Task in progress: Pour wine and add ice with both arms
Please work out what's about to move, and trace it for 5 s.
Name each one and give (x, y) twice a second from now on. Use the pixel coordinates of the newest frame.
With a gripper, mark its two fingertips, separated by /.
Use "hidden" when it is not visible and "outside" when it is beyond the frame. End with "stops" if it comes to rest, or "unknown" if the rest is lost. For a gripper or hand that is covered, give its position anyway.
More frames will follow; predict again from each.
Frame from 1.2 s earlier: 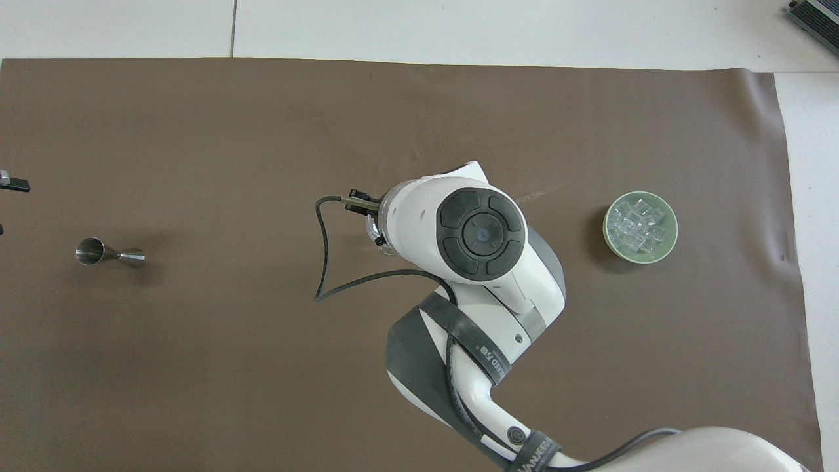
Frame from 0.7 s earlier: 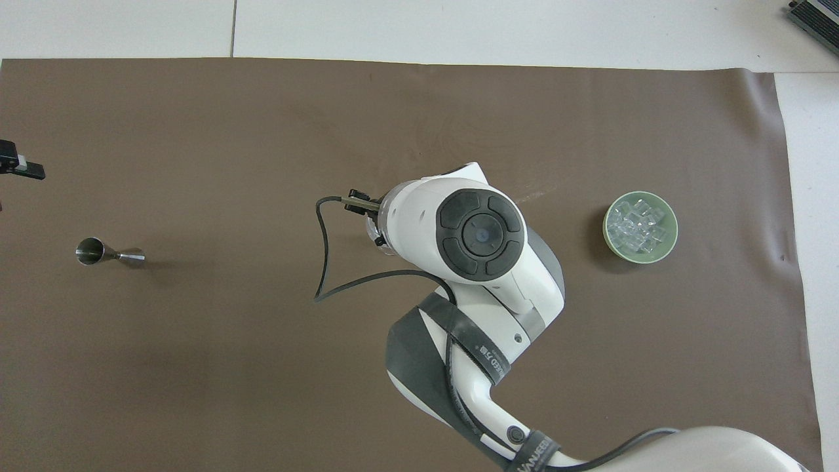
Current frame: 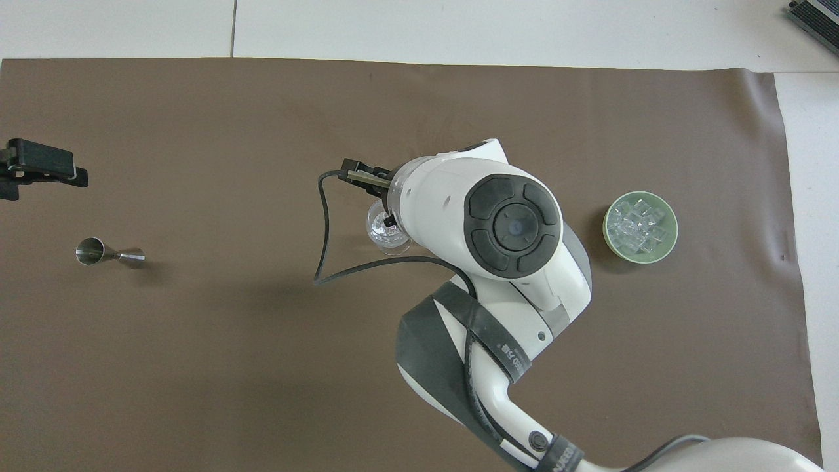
robot's left gripper: (80, 178)/(15, 191) (142, 209)/(69, 216) (109, 214)/(33, 224) (59, 212)/outside (47, 217)/outside (44, 222)/outside (39, 223)/outside (43, 220)/outside (41, 222)/outside (43, 225)/outside (47, 231)/outside
robot's right gripper: (409, 195)/(351, 174) (503, 144)/(447, 121) (584, 137)/(527, 116) (647, 155)/(586, 139) (698, 166)/(634, 154) (755, 186)/(689, 178) (789, 203)/(720, 193) (799, 218)/(728, 208) (799, 219)/(727, 210) (804, 223)/(732, 214) (805, 224)/(732, 214)

